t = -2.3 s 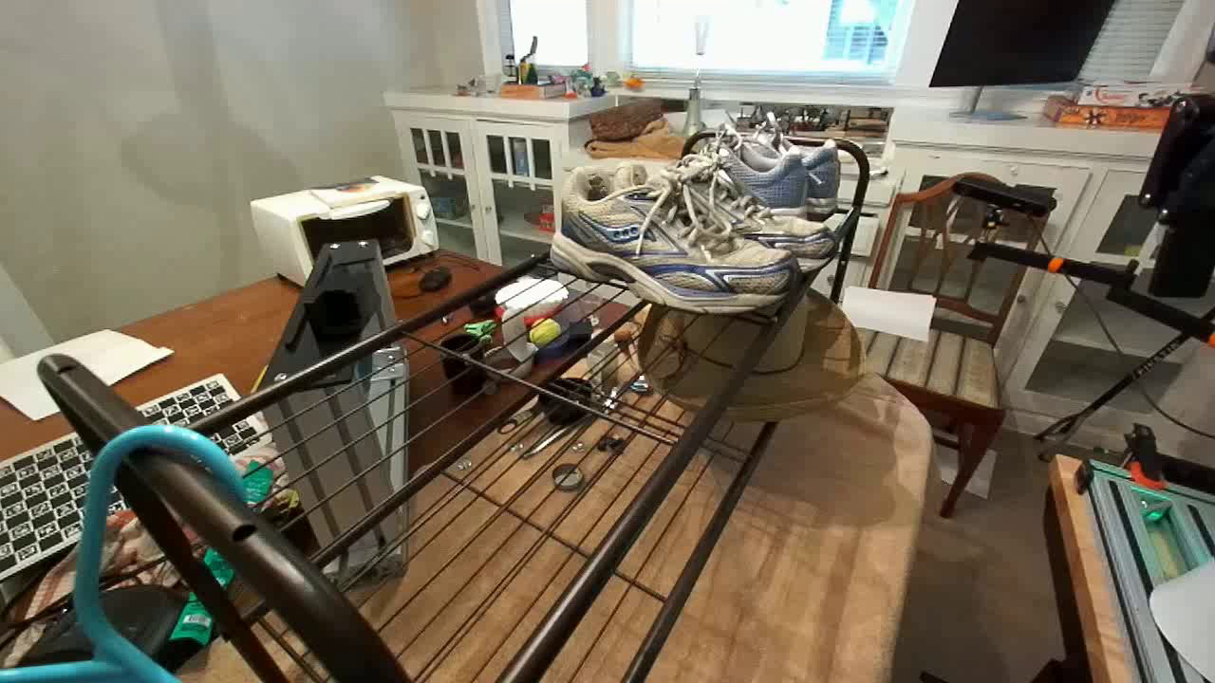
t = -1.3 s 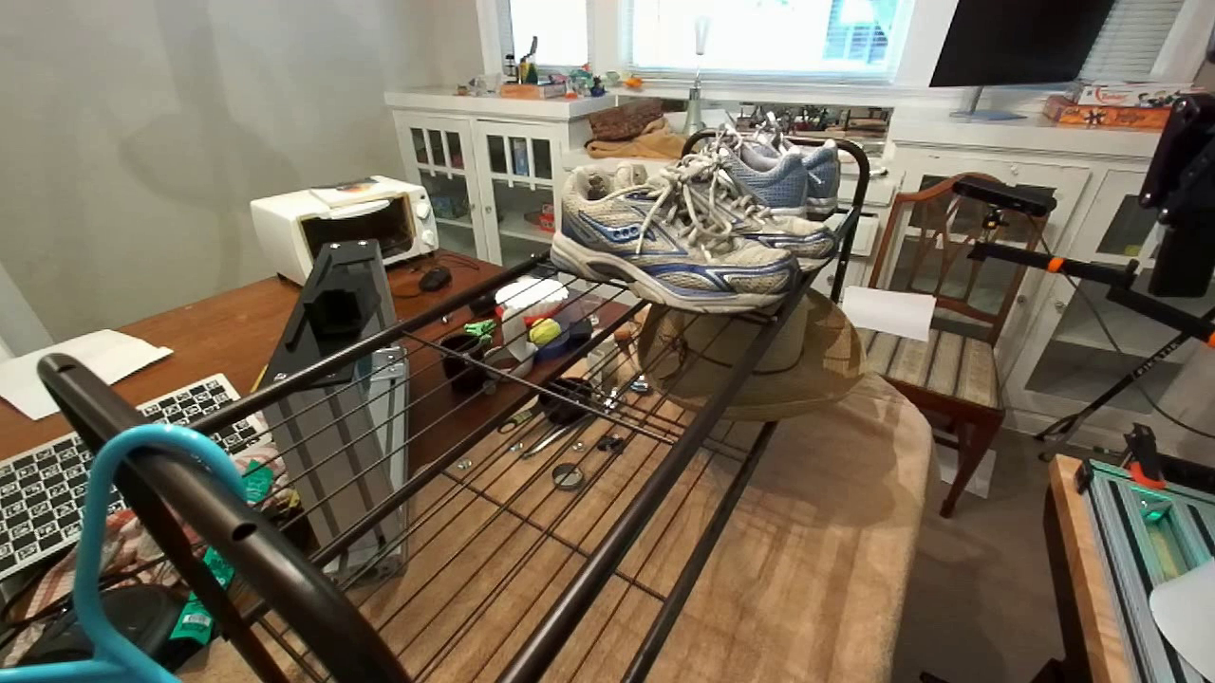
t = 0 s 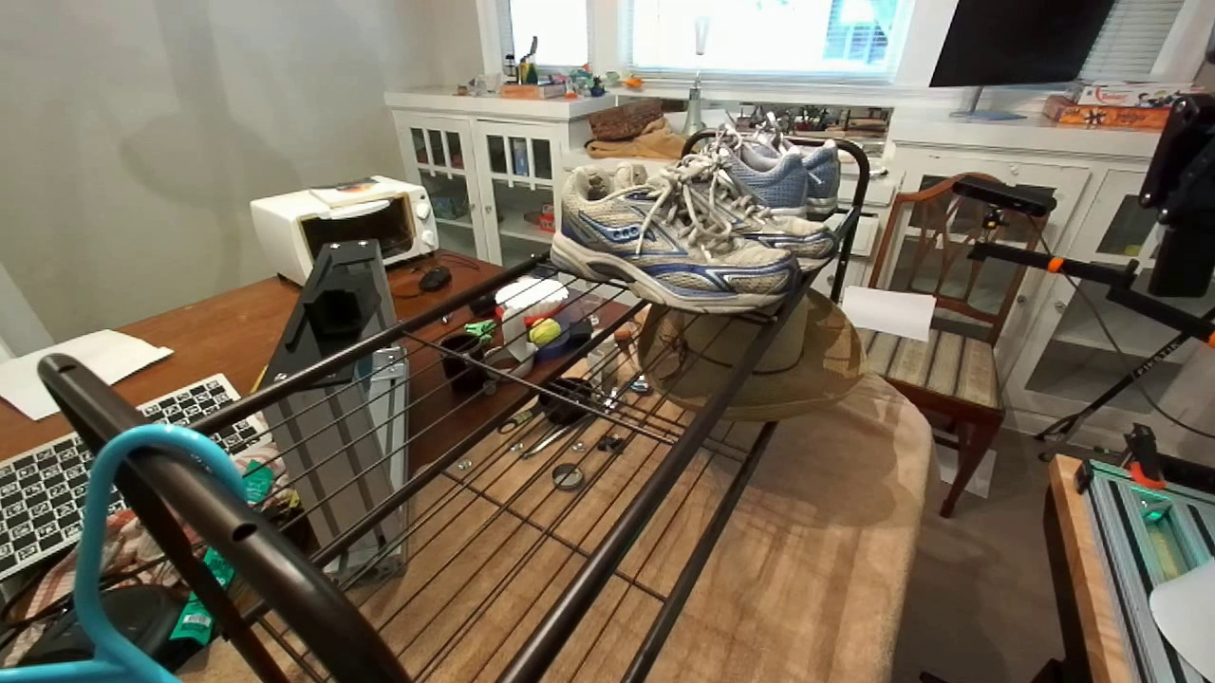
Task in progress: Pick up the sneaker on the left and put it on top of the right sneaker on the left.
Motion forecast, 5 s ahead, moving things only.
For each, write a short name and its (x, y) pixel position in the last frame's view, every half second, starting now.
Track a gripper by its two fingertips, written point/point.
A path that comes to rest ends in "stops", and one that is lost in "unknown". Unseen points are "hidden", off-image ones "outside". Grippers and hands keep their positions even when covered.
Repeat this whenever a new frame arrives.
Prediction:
gripper: (1180, 298)/outside (1180, 298)/outside (1180, 298)/outside (1180, 298)/outside (1180, 298)/outside (1179, 298)/outside (1055, 232)/(1133, 271) (874, 177)/(883, 202) (782, 150)/(763, 176) (776, 148)/(755, 174) (741, 121)/(710, 135)

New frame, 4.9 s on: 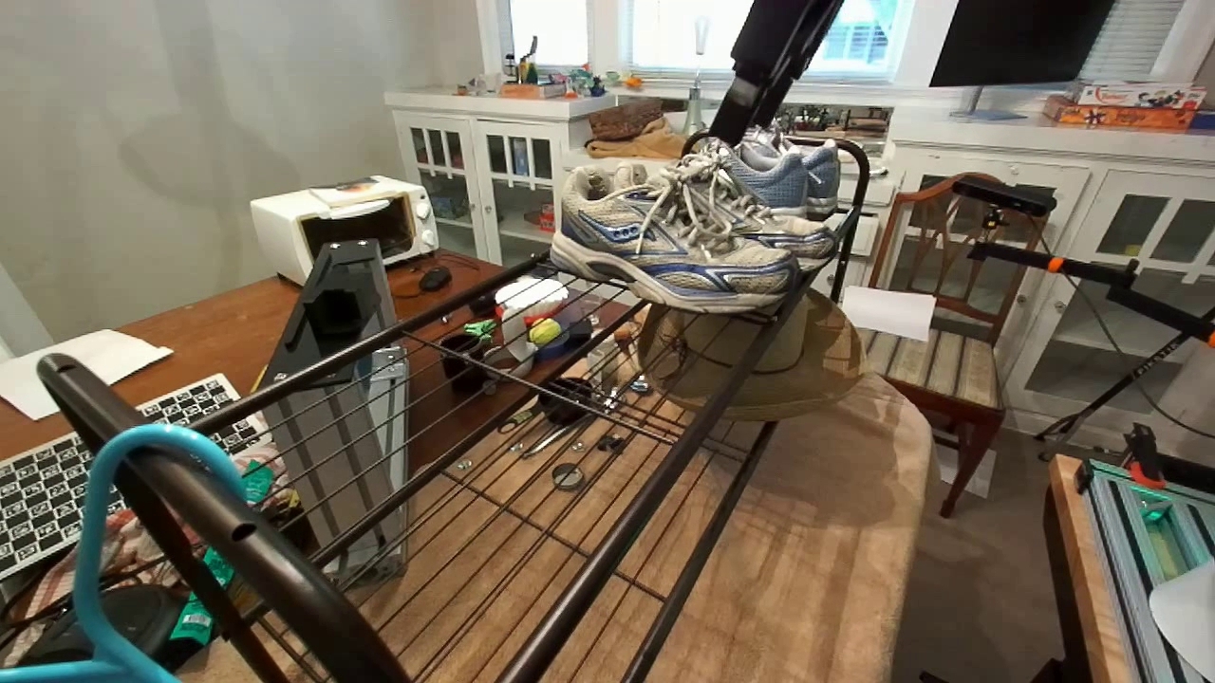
white and blue sneaker: (672, 247) (672, 247) (672, 247) (672, 247) (672, 247) (672, 247) (672, 247) (672, 247) (675, 249) (679, 233) (689, 182)
gripper: (755, 125)/(727, 141) (685, 137)/(646, 150) (627, 145)/(581, 163) (609, 152)/(555, 173) (619, 153)/(561, 175) (620, 172)/(564, 196) (624, 198)/(572, 227) (620, 221)/(587, 243) (609, 238)/(601, 243) (606, 230)/(600, 234) (610, 166)/(604, 169)

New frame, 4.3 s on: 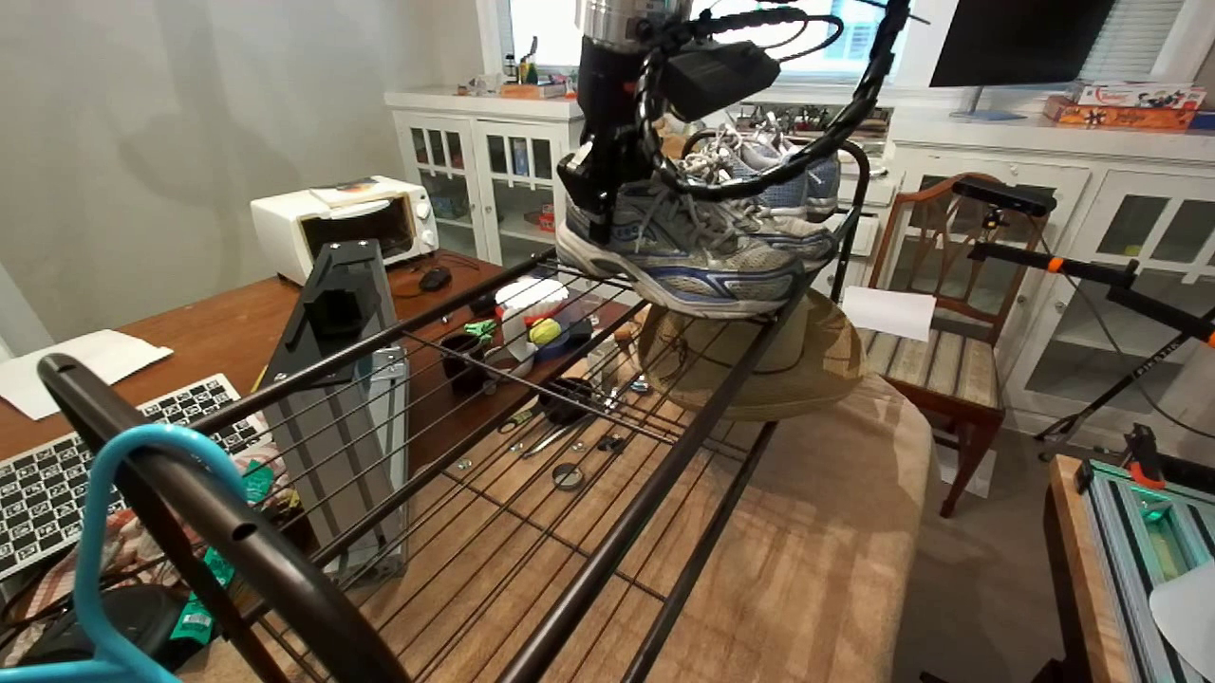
white and blue sneaker: (676, 250) (686, 199) (696, 148) (707, 110) (717, 110) (724, 121) (730, 133) stops
gripper: (607, 237)/(601, 240) (607, 193)/(600, 196) (621, 117)/(615, 119) (639, 89)/(633, 91) (656, 90)/(650, 92) (658, 110)/(654, 111) (678, 119)/(674, 120) (676, 128)/(672, 129) stops

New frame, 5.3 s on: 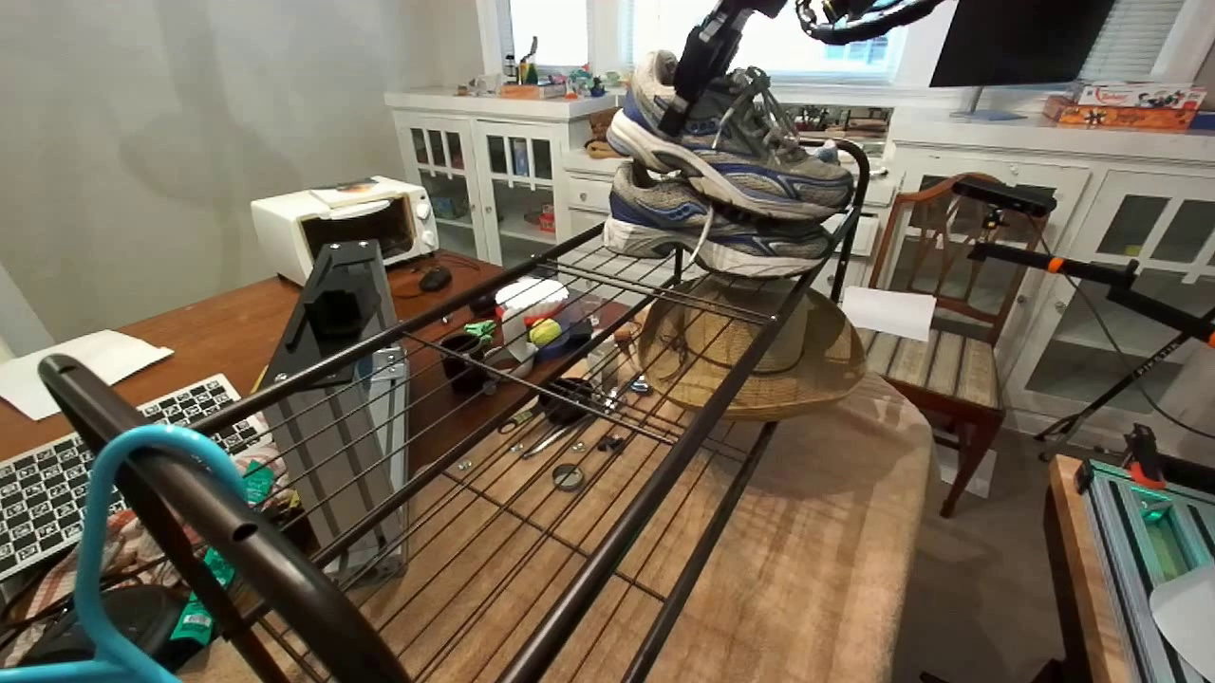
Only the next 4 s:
gripper: (670, 132)/(668, 133) (674, 132)/(664, 136) (683, 118)/(663, 127) (681, 114)/(660, 122) (680, 104)/(658, 108) (685, 85)/(657, 82) (695, 46)/(663, 36) outside outside

